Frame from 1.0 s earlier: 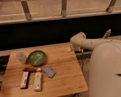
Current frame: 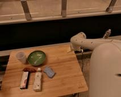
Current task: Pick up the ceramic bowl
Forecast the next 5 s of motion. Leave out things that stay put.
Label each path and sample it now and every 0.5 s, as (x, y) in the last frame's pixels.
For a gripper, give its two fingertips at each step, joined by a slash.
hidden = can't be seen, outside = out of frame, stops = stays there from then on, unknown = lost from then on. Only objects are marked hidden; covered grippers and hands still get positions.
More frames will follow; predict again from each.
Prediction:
robot's right gripper: (67, 52)/(78, 50) (67, 52)/(78, 50) (67, 52)/(78, 50) (67, 52)/(77, 50) (56, 52)/(66, 47) (52, 53)/(62, 47) (52, 54)/(61, 48) (45, 58)/(53, 51) (43, 56)/(51, 50) (43, 58)/(50, 52) (43, 59)/(48, 55)

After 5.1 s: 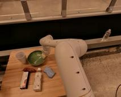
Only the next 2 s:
green ceramic bowl: (37, 58) (39, 60) (41, 57) (44, 54) (46, 51)
robot's right gripper: (44, 59)/(47, 55) (46, 57)/(46, 57) (49, 56)/(49, 55) (51, 51)/(52, 51) (52, 46)/(52, 46)

